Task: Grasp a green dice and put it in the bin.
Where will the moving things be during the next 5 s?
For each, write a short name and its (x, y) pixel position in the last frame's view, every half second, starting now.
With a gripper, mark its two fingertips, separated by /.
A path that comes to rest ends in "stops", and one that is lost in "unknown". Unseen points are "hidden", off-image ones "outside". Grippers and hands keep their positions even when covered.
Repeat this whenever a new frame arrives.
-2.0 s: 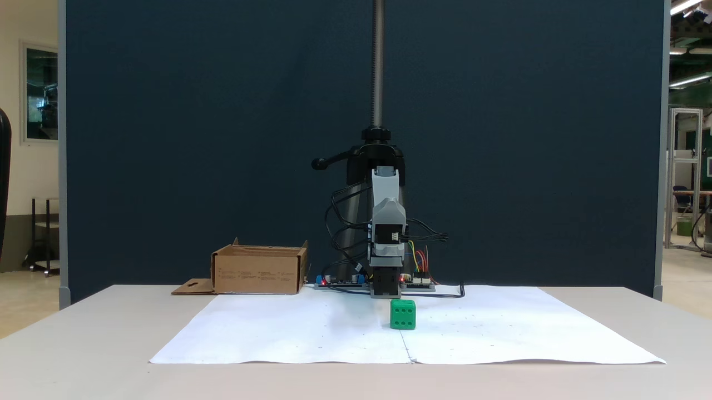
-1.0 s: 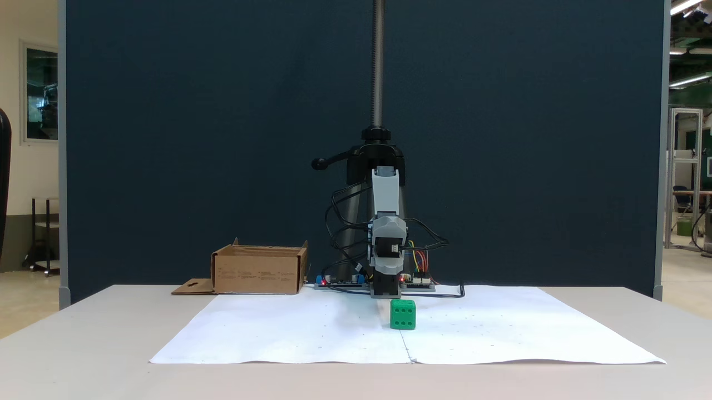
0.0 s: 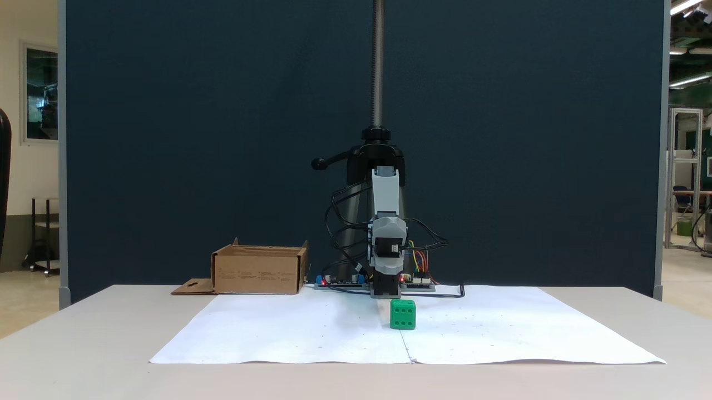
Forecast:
gripper: (394, 210)/(394, 245) (388, 212)/(389, 246) (387, 223)/(388, 255) (391, 245)/(395, 260) (397, 246)/(400, 255) (402, 254)/(404, 260) (407, 267)/(408, 270) (416, 283)/(417, 282) (419, 295)/(421, 293) (417, 305)/(420, 300) (418, 318)/(420, 312)

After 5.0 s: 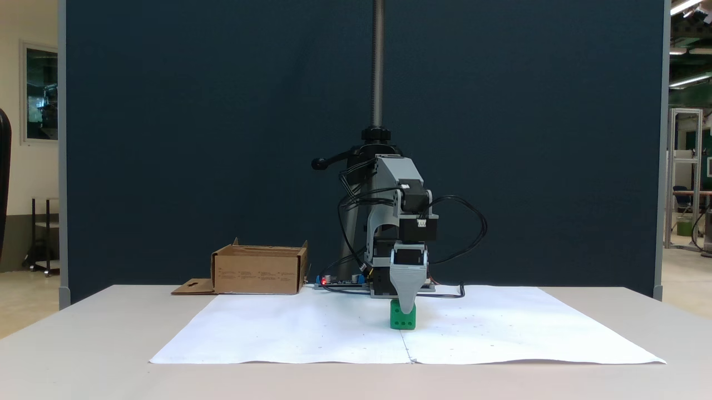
green dice: (403, 314) (403, 314) (403, 314) (403, 314) (403, 314) (403, 314) (403, 314) (403, 314) (394, 306) (344, 252) (255, 214)
gripper: (418, 318)/(420, 312) (418, 321)/(419, 315) (427, 325)/(424, 320) (427, 324)/(425, 321) (423, 328)/(419, 324) (411, 330)/(410, 325) (413, 334)/(411, 329) (413, 334)/(411, 331) (402, 322)/(402, 323) (331, 236)/(338, 251) (228, 192)/(238, 208)

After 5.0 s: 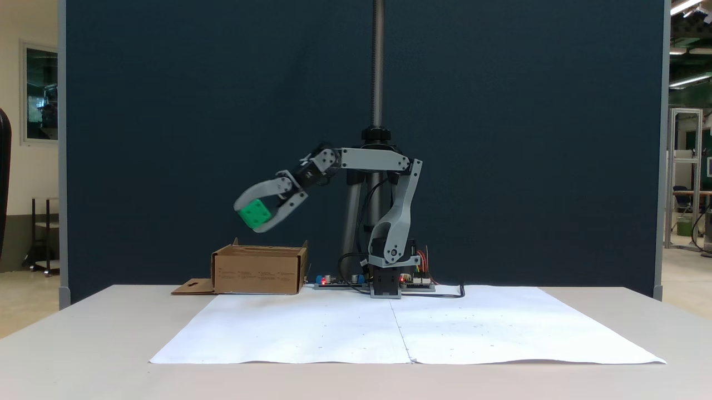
green dice: (255, 214) (236, 194) hidden hidden hidden hidden hidden hidden hidden hidden hidden
gripper: (228, 192)/(238, 208) (218, 175)/(225, 188) (244, 222)/(257, 229) (237, 235)/(255, 243) (227, 231)/(249, 241) (223, 172)/(244, 193) (248, 156)/(269, 186) (356, 239)/(365, 261) (395, 243)/(396, 271) (394, 260)/(396, 290) (394, 230)/(397, 265)

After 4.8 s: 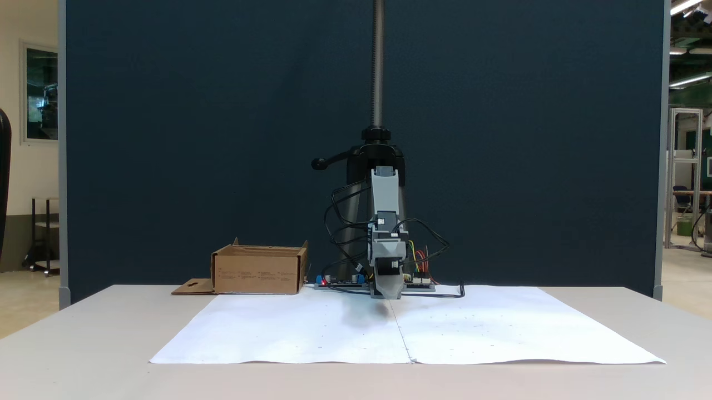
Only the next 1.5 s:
gripper: (394, 242)/(396, 276) (394, 210)/(397, 246) (392, 188)/(395, 225) (392, 188)/(395, 224)

